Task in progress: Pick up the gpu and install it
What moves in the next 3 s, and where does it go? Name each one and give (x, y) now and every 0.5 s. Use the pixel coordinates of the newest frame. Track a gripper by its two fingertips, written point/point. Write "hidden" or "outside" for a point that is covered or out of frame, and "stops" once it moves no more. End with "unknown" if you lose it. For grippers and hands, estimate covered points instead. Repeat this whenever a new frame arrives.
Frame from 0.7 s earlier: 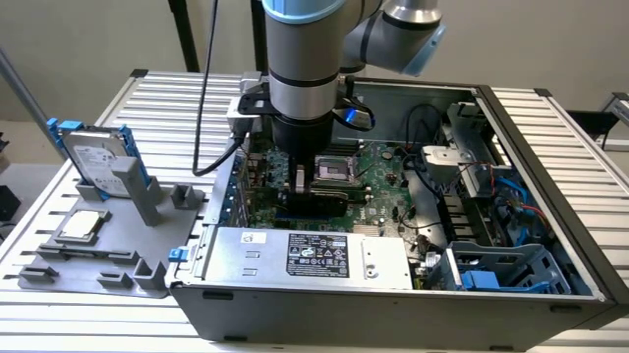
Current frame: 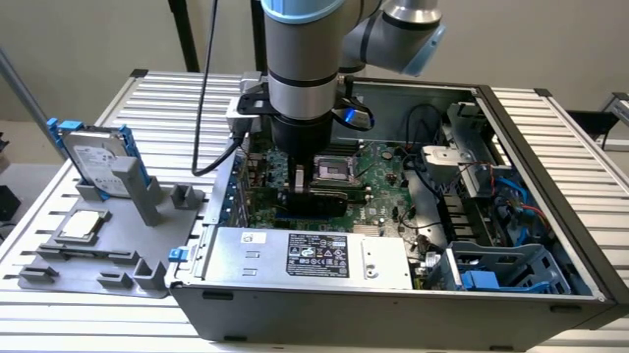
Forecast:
gripper: (301, 196)/(301, 205) (301, 197)/(301, 206) (301, 198)/(301, 206) (301, 198)/(300, 206) (301, 194)/(300, 206) (301, 186)/(301, 198) (301, 176)/(301, 188)

